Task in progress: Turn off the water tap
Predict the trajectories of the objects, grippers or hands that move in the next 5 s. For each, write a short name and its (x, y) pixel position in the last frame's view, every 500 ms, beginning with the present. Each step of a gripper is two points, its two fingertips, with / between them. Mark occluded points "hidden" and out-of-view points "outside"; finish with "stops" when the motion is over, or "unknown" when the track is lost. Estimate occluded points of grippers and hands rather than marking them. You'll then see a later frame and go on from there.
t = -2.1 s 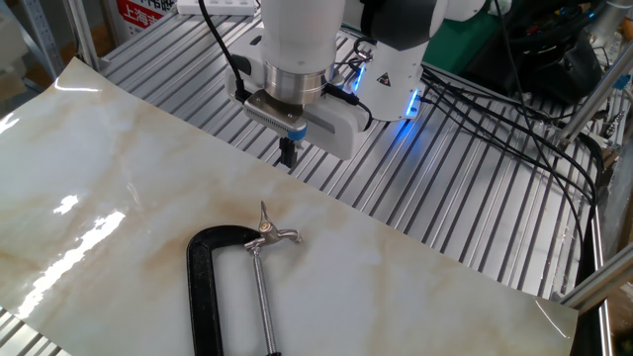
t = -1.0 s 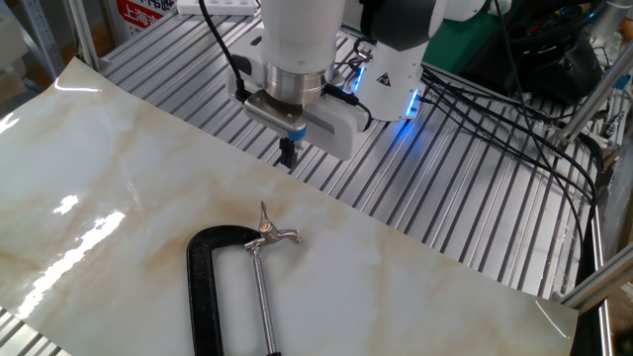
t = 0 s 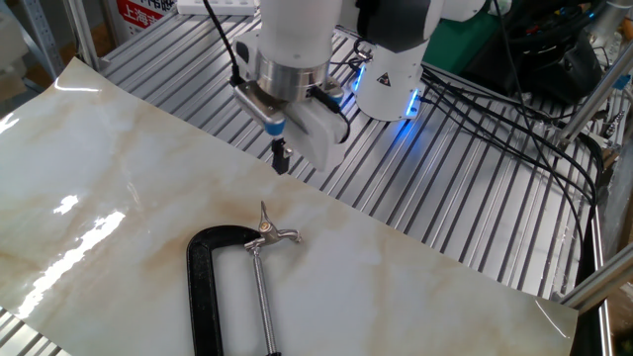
gripper: (281, 170)/(281, 170) (263, 178)/(263, 178) (255, 181)/(255, 181) (254, 181)/(254, 181) (255, 182)/(255, 182) (256, 180)/(256, 180) (256, 180)/(256, 180) (256, 188)/(256, 188) (251, 195)/(251, 195) (248, 204)/(248, 204) (245, 214)/(245, 214)

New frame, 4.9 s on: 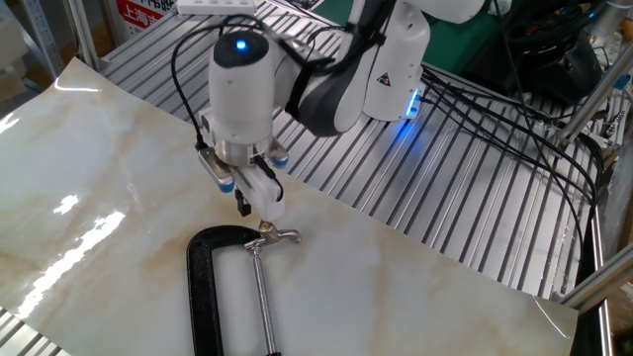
gripper: (246, 213)/(246, 213) (246, 214)/(246, 214) (249, 213)/(249, 213) (249, 214)/(249, 214) (248, 213)/(248, 213) (248, 212)/(248, 212) (250, 211)/(250, 211) (253, 209)/(253, 209) (255, 208)/(255, 208) (258, 206)/(258, 206) (269, 207)/(269, 207)

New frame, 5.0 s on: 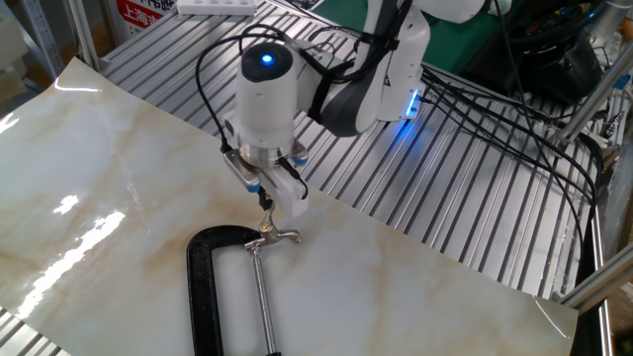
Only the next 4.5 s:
silver tap lever handle: (268, 216) (272, 217) (276, 218) (278, 219) stops
gripper: (266, 207)/(266, 207) (275, 207)/(275, 207) (284, 209)/(284, 209) (290, 210)/(290, 210) (290, 213)/(290, 213) stops

